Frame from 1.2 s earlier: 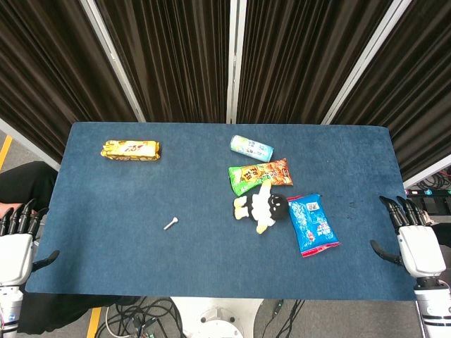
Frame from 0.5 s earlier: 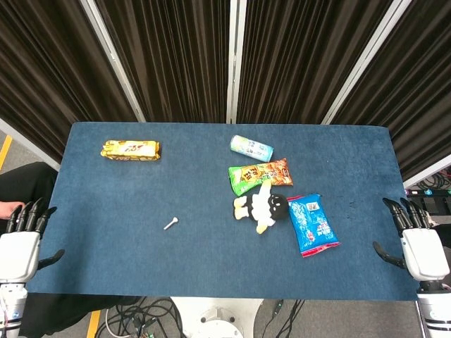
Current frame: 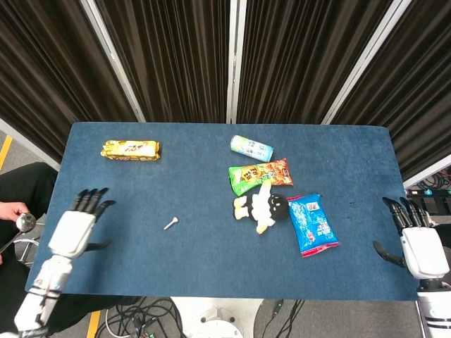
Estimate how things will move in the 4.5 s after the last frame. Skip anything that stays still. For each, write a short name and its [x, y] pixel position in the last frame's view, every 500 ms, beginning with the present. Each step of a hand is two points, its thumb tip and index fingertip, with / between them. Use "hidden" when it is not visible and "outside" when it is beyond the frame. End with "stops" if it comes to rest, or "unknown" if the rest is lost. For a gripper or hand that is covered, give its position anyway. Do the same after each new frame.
small white bolt: [171, 223] [171, 223] [171, 223] [171, 223] [170, 221] [168, 217] [167, 214] [167, 209] stops
left robot hand: [110, 242]/[116, 202] [156, 239]/[160, 216] [168, 236]/[169, 218] [169, 231]/[170, 219] [167, 226]/[167, 217] [164, 221]/[164, 215] [163, 218]/[163, 212] [164, 212]/[166, 207] [167, 210]/[170, 204] [169, 211]/[173, 205]
human hand on the right: [18, 220]/[29, 214] [18, 220]/[30, 213] [18, 220]/[27, 213] [18, 220]/[29, 213] [17, 221]/[30, 213] [16, 221]/[29, 214] [17, 222]/[29, 215] [17, 226]/[28, 217] [21, 227]/[31, 220] [28, 229]/[34, 222]

